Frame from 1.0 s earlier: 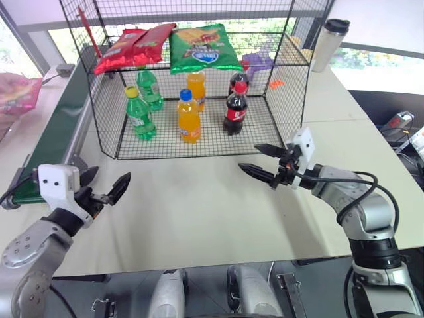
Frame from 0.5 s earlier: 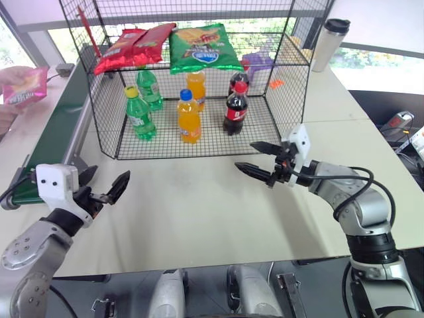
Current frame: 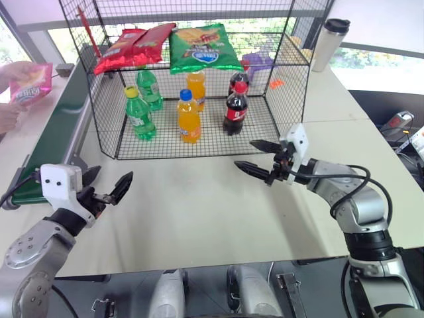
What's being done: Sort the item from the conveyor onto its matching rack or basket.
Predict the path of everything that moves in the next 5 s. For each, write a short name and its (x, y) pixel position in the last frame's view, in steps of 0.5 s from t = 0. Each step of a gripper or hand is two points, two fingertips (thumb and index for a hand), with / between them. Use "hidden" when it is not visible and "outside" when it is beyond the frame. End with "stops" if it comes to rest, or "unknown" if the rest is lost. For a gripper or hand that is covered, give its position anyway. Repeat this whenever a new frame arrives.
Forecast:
pink chip bag: (31, 85) (35, 73) (59, 77) (76, 83) (66, 103) (53, 129) (48, 156) (46, 153) (41, 141) (36, 114) (88, 76)
left gripper: (101, 166)/(132, 171) (99, 162)/(132, 168) (99, 161)/(131, 168) (98, 162)/(131, 168) outside outside (19, 156)/(26, 175) (33, 166)/(36, 171) (21, 150)/(25, 155) outside (71, 36)/(64, 29)
right gripper: (234, 162)/(249, 142) (233, 160)/(249, 140) (232, 160)/(248, 141) (232, 160)/(248, 140) (215, 133)/(229, 110) (199, 142)/(210, 117) (204, 142)/(215, 116) (207, 142)/(220, 116) (209, 140)/(221, 114) (222, 121)/(233, 100) (221, 126)/(226, 107)
hand on the left: (24, 76)/(38, 65) (29, 61)/(42, 55) (21, 63)/(31, 54) outside outside outside outside outside outside outside outside
hand on the right: (24, 108)/(25, 105) (20, 93)/(23, 89) outside outside outside outside outside outside outside outside outside

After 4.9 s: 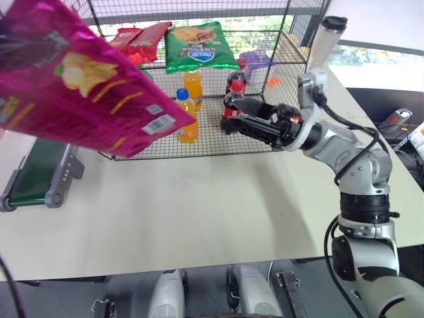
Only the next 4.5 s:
pink chip bag: (76, 81) (136, 58) (141, 63) (152, 61) (220, 48) (298, 33) (275, 17) (265, 27) (255, 38) (248, 48)
left gripper: (61, 44)/(54, 36) (109, 3)/(103, 1) (114, 5)/(107, 4) (111, 23)/(92, 8) (52, 20)/(32, 7) (141, 67)/(158, 81) (166, 111)/(184, 123) (161, 108)/(179, 120) (155, 105)/(174, 116) (151, 102)/(170, 113)
right gripper: (227, 120)/(232, 101) (198, 150)/(204, 127) (191, 110)/(197, 101) (190, 89)/(198, 87) (246, 76)/(254, 72) (313, 46)/(318, 42) (280, 30)/(285, 24) (258, 36)/(273, 22) (237, 43)/(262, 20) (229, 38)/(259, 11)

